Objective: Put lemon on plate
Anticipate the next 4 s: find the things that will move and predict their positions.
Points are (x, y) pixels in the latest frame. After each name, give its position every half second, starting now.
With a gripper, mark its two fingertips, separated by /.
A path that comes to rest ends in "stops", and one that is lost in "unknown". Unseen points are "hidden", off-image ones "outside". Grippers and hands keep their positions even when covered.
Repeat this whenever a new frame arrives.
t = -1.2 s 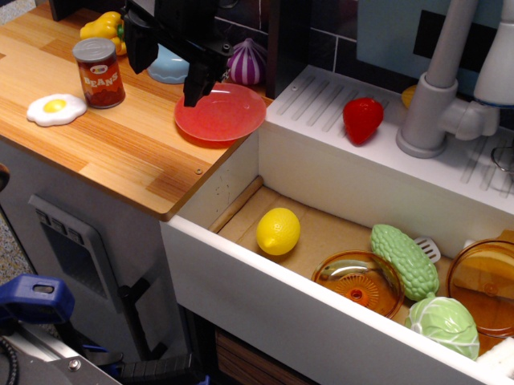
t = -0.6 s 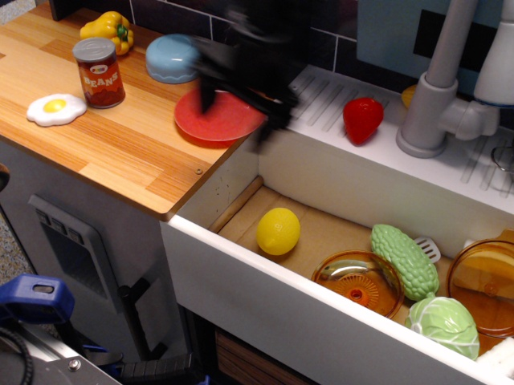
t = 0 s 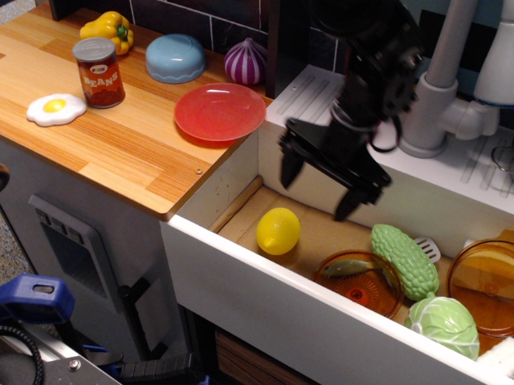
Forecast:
yellow lemon: (278, 231) (278, 231) (276, 230) (274, 229) (263, 182) (249, 123) (237, 88) (230, 89) (218, 100)
black robot gripper: (285, 188)/(338, 220) (266, 201)/(317, 225) (257, 214)/(306, 237) (248, 226)/(295, 249) (234, 180)/(281, 208) (220, 119)/(265, 154) (210, 80)/(253, 118) (208, 74)/(249, 111) (206, 70)/(246, 107)

